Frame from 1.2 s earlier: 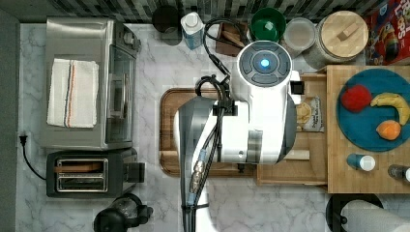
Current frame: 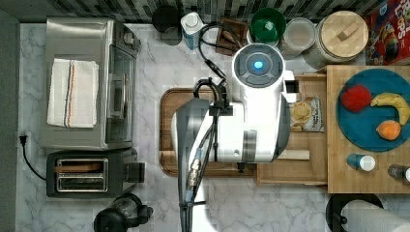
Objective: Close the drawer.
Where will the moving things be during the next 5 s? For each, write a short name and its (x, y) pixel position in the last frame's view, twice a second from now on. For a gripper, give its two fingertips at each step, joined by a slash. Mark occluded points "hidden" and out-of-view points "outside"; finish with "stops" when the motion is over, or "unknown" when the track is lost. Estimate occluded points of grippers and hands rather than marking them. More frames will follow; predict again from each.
wooden drawer with black handle: (292, 129) (292, 129) (292, 129) (292, 129) (292, 129) (292, 129) (293, 129) (304, 129) (322, 129) (342, 129) (359, 129)
bag of potato chips: (295, 115) (295, 115) (295, 115) (295, 115) (295, 115) (296, 115) (297, 115) (307, 115) (325, 115) hidden hidden
pale wooden block: (291, 154) (291, 154) (291, 154) (291, 154) (291, 154) (292, 154) (293, 154) (303, 154) (321, 154) hidden hidden
gripper: (254, 115)/(234, 99) (225, 112)/(200, 105) (207, 105)/(199, 106) (220, 113)/(214, 114) (228, 120)/(223, 120) (237, 134)/(232, 134) (239, 121)/(234, 122) (247, 119)/(242, 120) (267, 119)/(262, 120) (297, 114)/(292, 115) (305, 113)/(301, 114)

